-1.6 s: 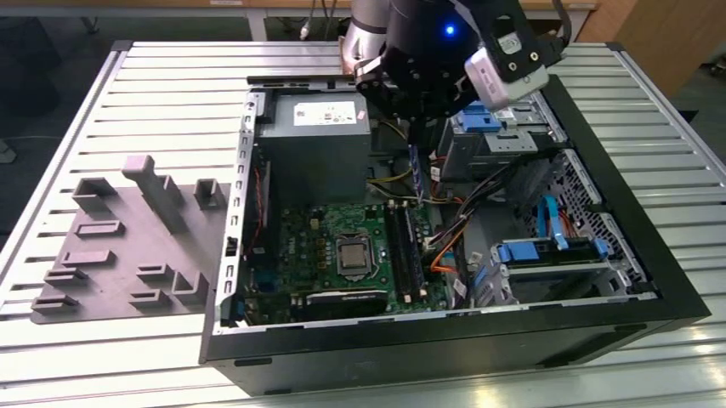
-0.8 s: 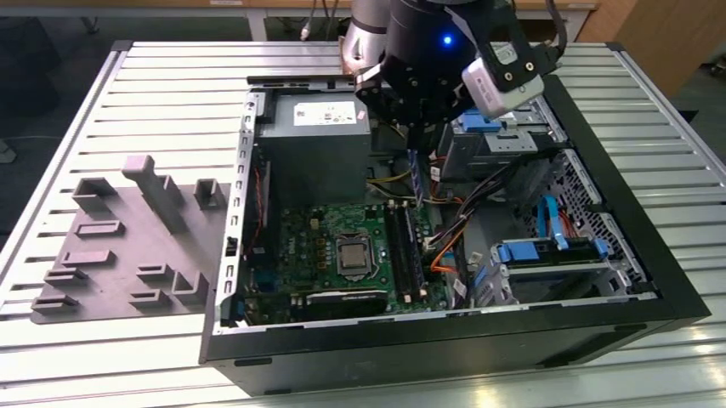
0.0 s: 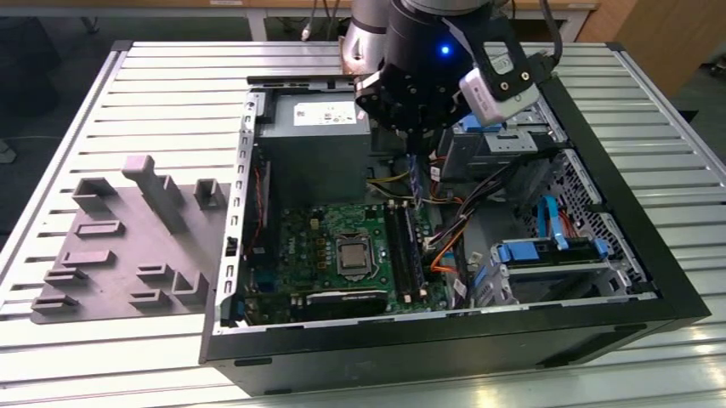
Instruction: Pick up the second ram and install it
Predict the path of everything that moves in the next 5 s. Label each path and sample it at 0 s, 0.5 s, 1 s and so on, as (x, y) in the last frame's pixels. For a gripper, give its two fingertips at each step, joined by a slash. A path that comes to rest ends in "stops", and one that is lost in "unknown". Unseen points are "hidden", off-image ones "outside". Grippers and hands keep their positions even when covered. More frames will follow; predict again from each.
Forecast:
RAM stick: (414, 184) (414, 186) (413, 189) (413, 192) (413, 195) (413, 196) (413, 197) stops
gripper: (411, 148)/(410, 148) (411, 151)/(410, 151) (410, 154)/(409, 154) (410, 157)/(409, 157) (409, 159)/(408, 159) (409, 161)/(408, 161) stops

